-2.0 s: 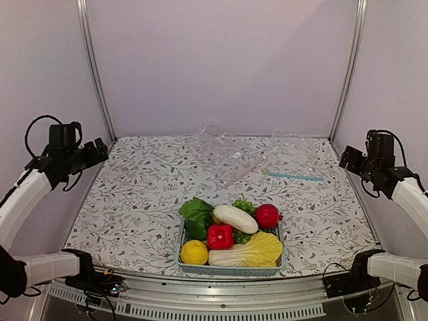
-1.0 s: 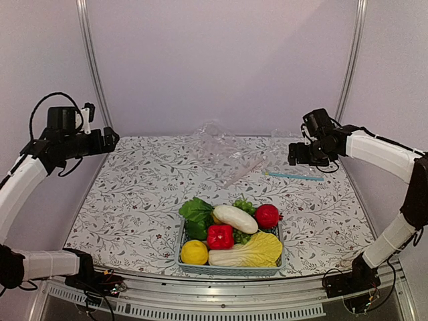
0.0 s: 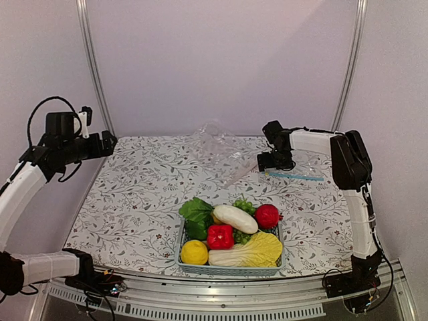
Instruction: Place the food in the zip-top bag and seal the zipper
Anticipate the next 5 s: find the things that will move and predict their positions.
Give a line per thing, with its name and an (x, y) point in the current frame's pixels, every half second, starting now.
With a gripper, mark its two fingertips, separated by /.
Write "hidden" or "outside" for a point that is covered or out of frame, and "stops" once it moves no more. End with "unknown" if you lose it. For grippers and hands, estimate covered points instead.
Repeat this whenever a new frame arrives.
clear zip-top bag with blue zipper: (293, 156) (294, 156) (293, 154) (292, 152) (267, 150) (227, 154) (209, 163) (209, 165) (208, 166) stops
robot's left gripper: (93, 145)/(116, 141) (93, 146)/(117, 141) (92, 145)/(116, 141) (102, 145)/(125, 141) (145, 148)/(159, 137) (202, 168)/(210, 159) (208, 161)/(211, 156) (208, 163)/(211, 159) (206, 165)/(209, 161) (209, 161)/(209, 161) (206, 159)/(206, 159)
robot's right gripper: (262, 169)/(282, 167) (264, 170)/(276, 169) (269, 170)/(270, 170) (274, 155)/(274, 155) (271, 147)/(271, 147) (231, 149)/(232, 149) (215, 155)/(216, 155) (213, 157)/(213, 157) (211, 158)/(212, 159) (210, 159)/(212, 159) (220, 155)/(233, 153)

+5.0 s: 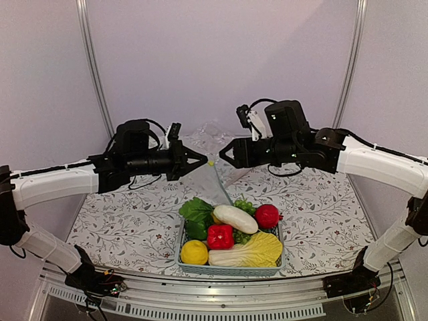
clear zip-top bag with blue zipper: (205, 167) (204, 167) (204, 168) (203, 169) (202, 170) (200, 171) (198, 171) (195, 172) (192, 172) (184, 175) (181, 179)
robot's left gripper: (206, 159)/(206, 159) (205, 157)/(205, 157) (205, 158)/(205, 158) (205, 158)/(205, 158) (205, 157)/(205, 157) (204, 156)/(204, 156) (203, 154)/(203, 154) (194, 148)/(199, 138) (166, 138)/(176, 141) (193, 141)/(197, 157) (202, 152)/(203, 160)
robot's right gripper: (220, 155)/(233, 153) (214, 164)/(230, 152) (207, 171)/(219, 159) (205, 167)/(214, 158) (207, 165)/(210, 161) (207, 164)/(208, 162) (207, 162)/(208, 160) (210, 161)/(212, 160) (217, 152)/(218, 151) (209, 161)/(210, 161) (209, 166)/(210, 165)

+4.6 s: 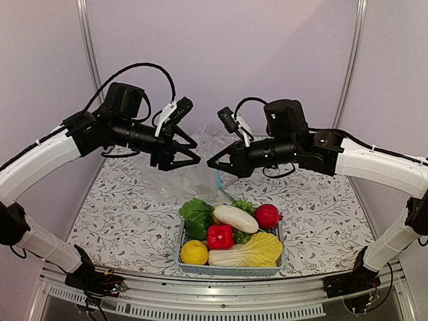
clear zip-top bag with blue zipper: (183, 176) (180, 180) (178, 183) (177, 183) (177, 184) (177, 186) (178, 186) (178, 187) (181, 189) (181, 185) (180, 184)
robot's left gripper: (196, 146)/(199, 160) (203, 155)/(203, 161) (203, 160)/(203, 164) (203, 162)/(203, 168) (203, 165)/(203, 165) (202, 160)/(202, 160) (201, 160)/(201, 160) (201, 160)/(201, 160) (202, 163)/(202, 163) (205, 153)/(205, 158) (209, 155)/(209, 158)
robot's right gripper: (209, 164)/(210, 163) (209, 166)/(210, 166) (210, 167)/(210, 166) (210, 163)/(211, 162) (212, 163)/(213, 162) (216, 161)/(222, 156) (217, 161)/(220, 158) (218, 158)/(219, 157) (219, 160)/(220, 160) (218, 158)/(219, 157) (216, 158)/(216, 158)

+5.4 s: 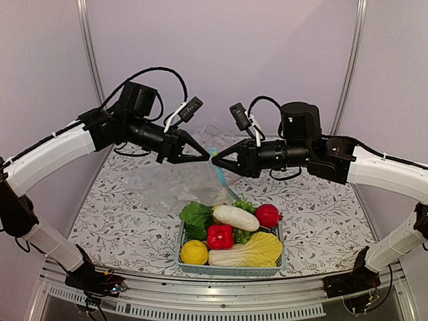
clear zip-top bag with blue zipper: (178, 183) (178, 183) (178, 183) (178, 183) (178, 183) (178, 183) (179, 183) (179, 180) (180, 175) (179, 170) (172, 166)
robot's left gripper: (208, 158)/(208, 158) (208, 158)/(208, 158) (209, 158)/(209, 158) (209, 158)/(209, 158) (209, 158)/(209, 158) (208, 155)/(208, 155) (205, 148)/(205, 148) (196, 138)/(196, 138) (186, 129)/(186, 129) (176, 124)/(176, 124) (170, 116)/(170, 116)
robot's right gripper: (213, 161)/(216, 159) (213, 160)/(217, 156) (213, 155)/(216, 152) (213, 155)/(216, 153) (214, 155)/(215, 154) (215, 154)/(215, 153) (214, 152)/(215, 152) (213, 153)/(213, 153) (212, 150)/(212, 150) (211, 151)/(212, 150) (211, 155)/(212, 155)

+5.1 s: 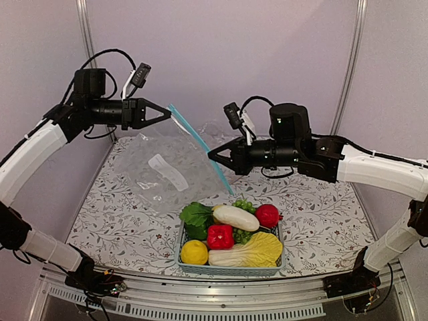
clear zip-top bag with blue zipper: (171, 165) (163, 158) (160, 153) (156, 148) (156, 144) (158, 144) (165, 157) (171, 170) stops
robot's left gripper: (169, 113)/(169, 113) (164, 103)/(164, 103) (158, 97)/(158, 97) (153, 92)/(153, 92) (151, 90)/(151, 90) (151, 91)/(151, 91) (167, 112)/(167, 112) (173, 125)/(173, 125) stops
robot's right gripper: (211, 156)/(212, 155) (211, 159)/(211, 159) (211, 163)/(211, 163) (211, 165)/(211, 164) (211, 166)/(212, 166) (208, 182)/(222, 172) (227, 159)/(244, 148) (213, 157)/(226, 147) (210, 160)/(220, 152) (206, 157)/(215, 149) (205, 153)/(208, 151)

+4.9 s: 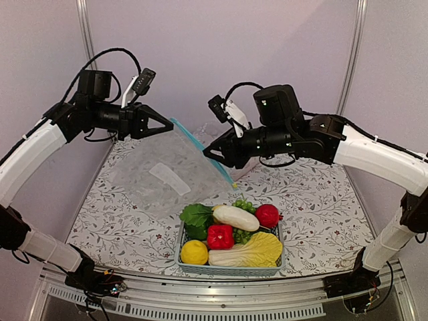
clear zip-top bag with blue zipper: (170, 173) (170, 172) (194, 156) (250, 141) (244, 151) (231, 151) (231, 151) (231, 152) (231, 153) (228, 152) (223, 149)
robot's left gripper: (172, 127)/(172, 127) (174, 126)/(174, 126) (163, 108)/(174, 118) (160, 116)/(174, 118) (190, 138)/(200, 135) (215, 152)/(223, 149) (225, 153)/(231, 151) (229, 154)/(231, 153) (228, 153)/(228, 153) (208, 150)/(208, 150) (201, 137)/(201, 137)
robot's right gripper: (204, 153)/(210, 148) (204, 155)/(204, 155) (228, 138)/(228, 138) (257, 134)/(257, 134) (240, 146)/(240, 146) (233, 145)/(233, 145) (231, 146)/(231, 146) (232, 147)/(232, 147) (233, 148)/(233, 148) (249, 149)/(249, 149) (253, 150)/(253, 150)

